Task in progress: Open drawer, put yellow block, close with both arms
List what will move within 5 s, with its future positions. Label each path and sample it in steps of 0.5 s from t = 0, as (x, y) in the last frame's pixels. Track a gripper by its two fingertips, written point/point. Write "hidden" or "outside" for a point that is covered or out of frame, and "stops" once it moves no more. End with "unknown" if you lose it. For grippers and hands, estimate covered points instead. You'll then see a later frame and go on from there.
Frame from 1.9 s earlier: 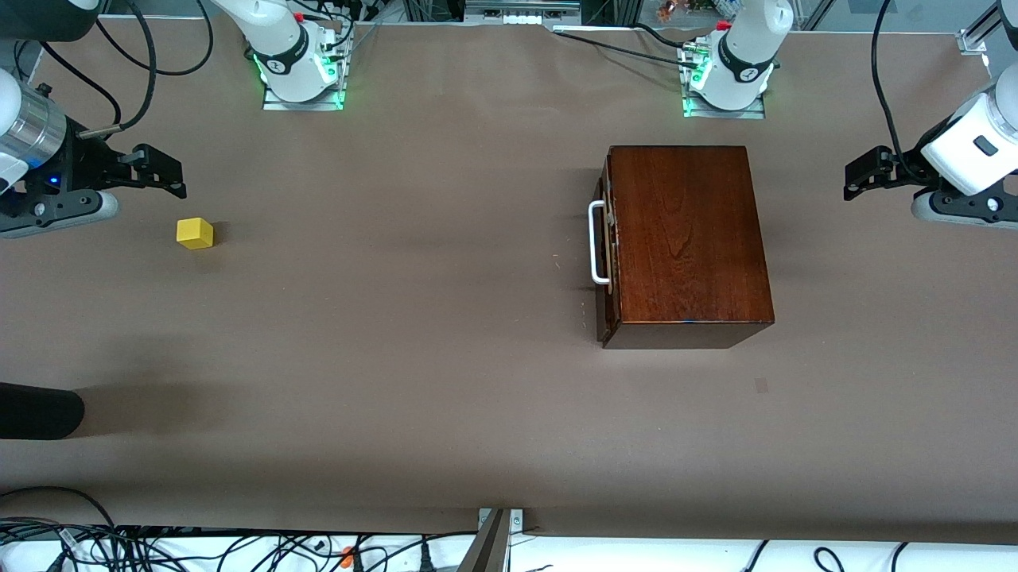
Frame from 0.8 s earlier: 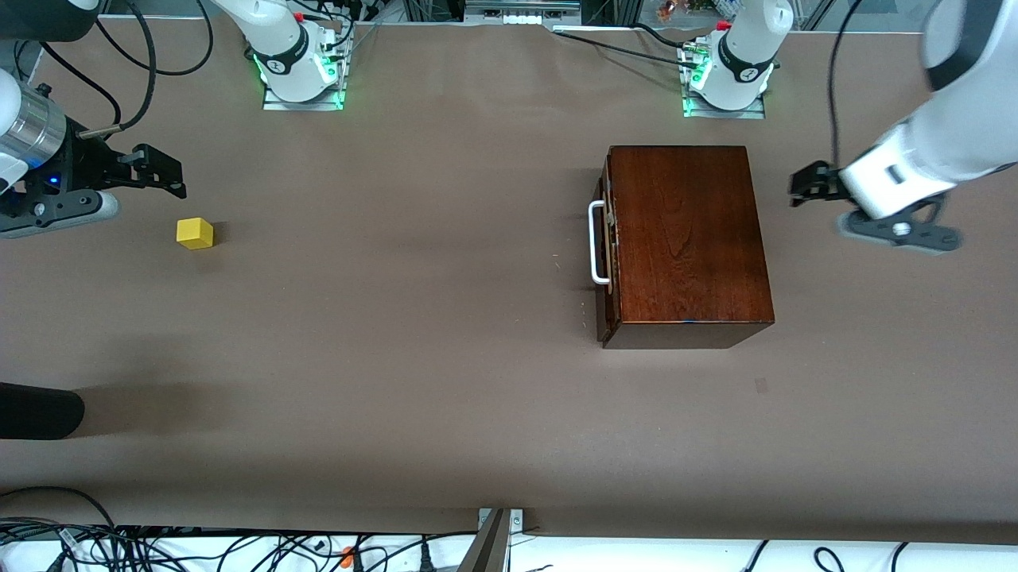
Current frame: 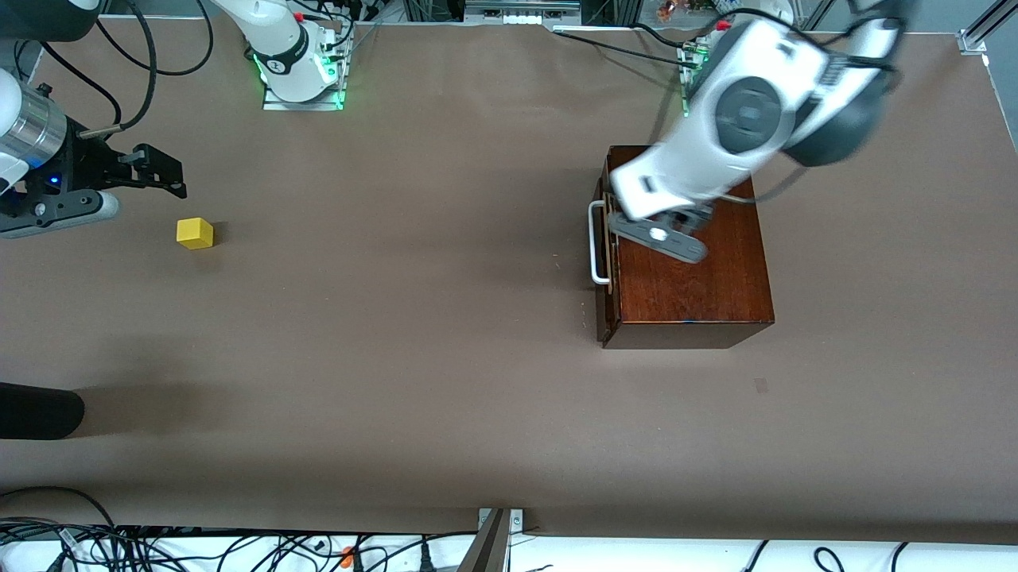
wooden drawer with white handle: (665, 241) (665, 241) (665, 241) (665, 241) (665, 241) (663, 241) (654, 241) (642, 241) (632, 241) (625, 241) (623, 241)
robot's left gripper: (615, 199)/(665, 219) (551, 199)/(598, 208) (550, 216)/(595, 219) (553, 228)/(597, 230) (551, 233)/(594, 235) (551, 239)/(594, 239) (538, 238)/(581, 239) (527, 238)/(570, 239) (519, 236)/(562, 238) stops
robot's right gripper: (119, 206)/(181, 193) (119, 206)/(181, 193) (119, 206)/(181, 193) (118, 206)/(180, 193) (118, 206)/(180, 193) (118, 206)/(180, 193) (118, 206)/(180, 193) (116, 207)/(178, 196) (129, 221)/(188, 210) (130, 233)/(183, 228) (165, 230)/(210, 228)

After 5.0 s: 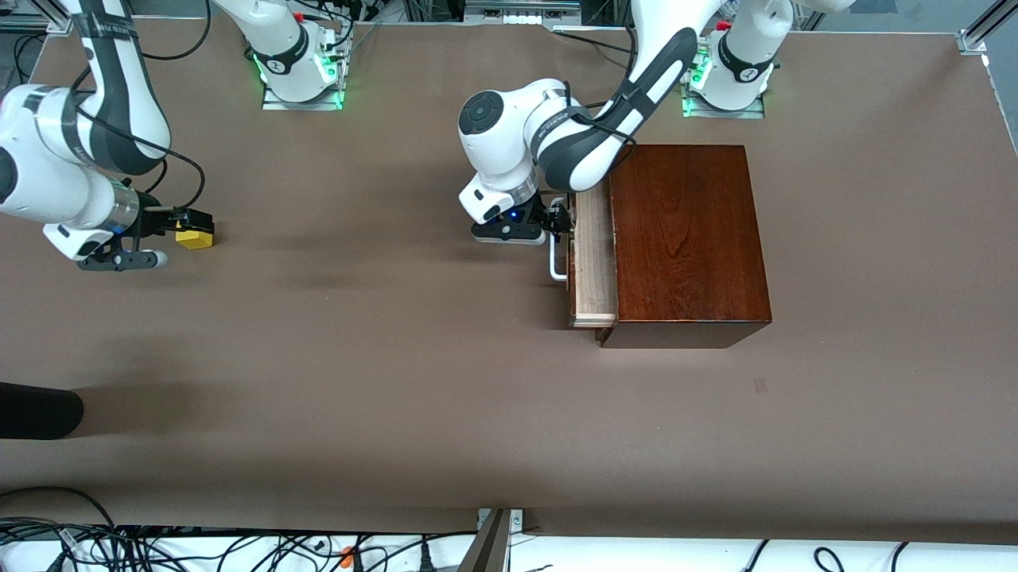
yellow block: (194, 234) (194, 234) (194, 234) (194, 234) (194, 234) (193, 234) (196, 236) (255, 240) (379, 236) (488, 219) (537, 209)
robot's left gripper: (513, 235)/(555, 237) (508, 235)/(549, 237) (503, 232)/(544, 235) (482, 208)/(525, 211) (517, 197)/(571, 195) (677, 230)/(739, 234) (815, 230)/(878, 240) (849, 233)/(916, 242) (841, 213)/(905, 222) stops
robot's right gripper: (164, 230)/(209, 229) (156, 233)/(198, 228) (163, 234)/(203, 229) (167, 236)/(205, 231) (173, 236)/(204, 232) (177, 233)/(201, 230) (168, 232)/(193, 225) (225, 248)/(253, 236) (364, 236)/(390, 218) (483, 233)/(501, 211) (538, 211)/(545, 186)

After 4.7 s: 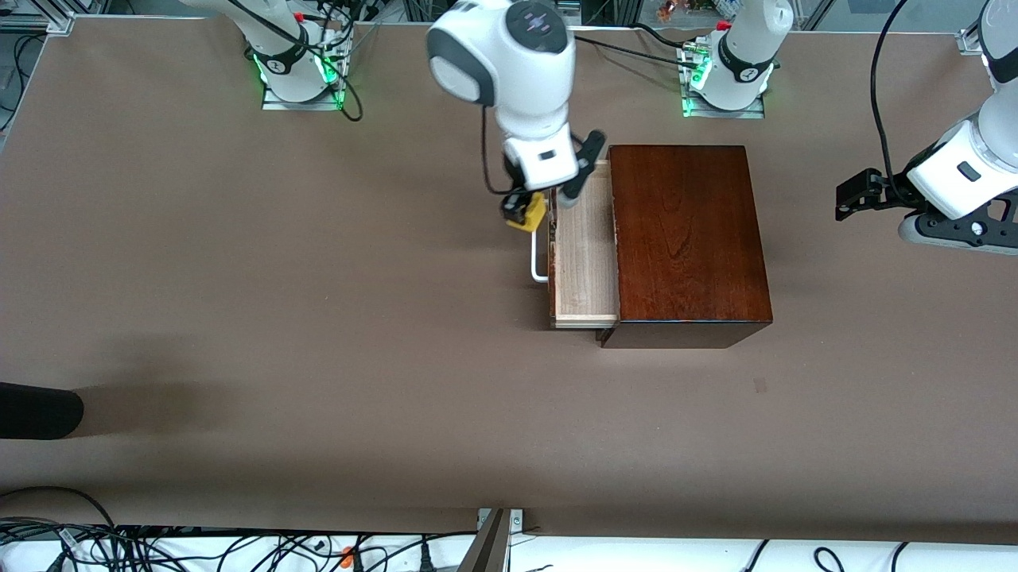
yellow block: (527, 211) (546, 207) (566, 204) (577, 207) (581, 212) stops
robot's right gripper: (520, 221)/(533, 198) (545, 209)/(550, 184) (563, 214)/(565, 189) (577, 220)/(577, 196) (585, 222)/(584, 199) (582, 225)/(581, 202) (579, 227)/(578, 204) (575, 226)/(574, 203) (575, 226)/(574, 203) (575, 228)/(574, 200) (578, 227)/(580, 187)

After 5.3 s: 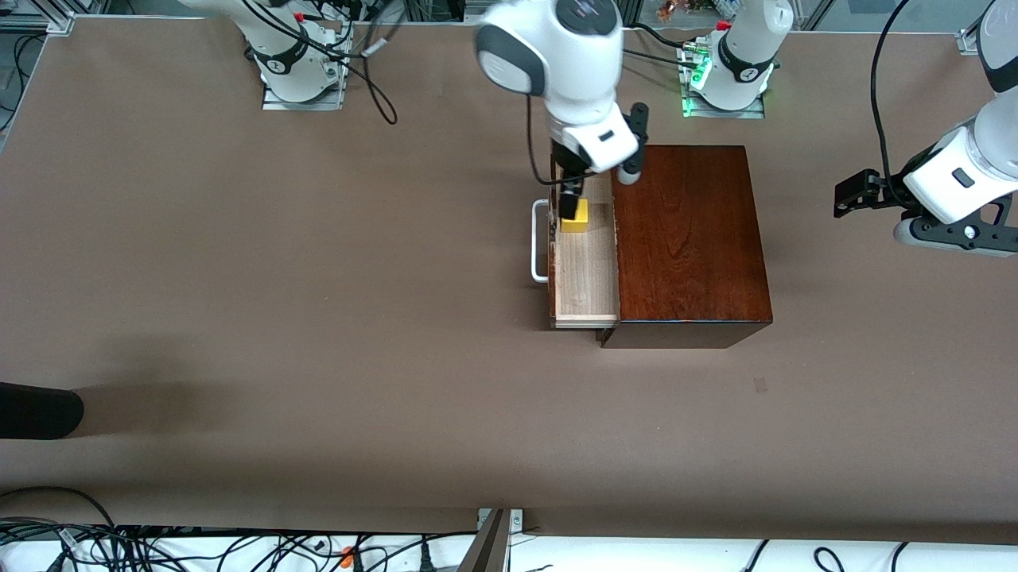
wooden drawer with white handle: (606, 241) (606, 241) (606, 241) (606, 241) (606, 241) (606, 241) (606, 241) (606, 241) (606, 241) (612, 241) (640, 241)
robot's left gripper: (838, 211)/(901, 219) (837, 211)/(900, 219) (782, 196)/(840, 211) (676, 162)/(724, 190) (554, 167)/(585, 210) (467, 115)/(490, 160) (477, 147)/(482, 194) (496, 167)/(495, 212) (508, 182)/(507, 226) (531, 195)/(530, 239) (554, 196)/(554, 240)
robot's right gripper: (567, 217)/(577, 175) (427, 240)/(462, 193) (276, 264)/(332, 222) (151, 233)/(211, 216) (135, 186)/(193, 185) (119, 194)/(180, 196) (120, 203)/(181, 205) (121, 208)/(182, 211) (121, 215)/(183, 217) stops

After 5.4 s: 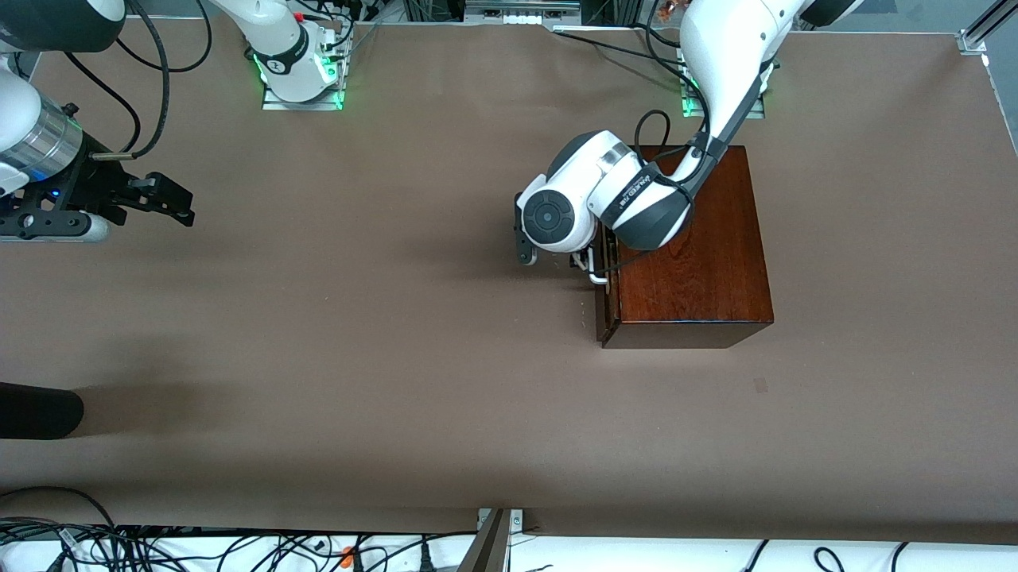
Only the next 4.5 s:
robot's left gripper: (582, 207)/(584, 251) (585, 208)/(587, 253) (584, 211)/(586, 256) (604, 205)/(611, 256) (708, 233)/(736, 286) (808, 256)/(849, 304) (846, 234)/(906, 266) (849, 219)/(917, 231) (864, 208)/(931, 216) (851, 204)/(917, 213)

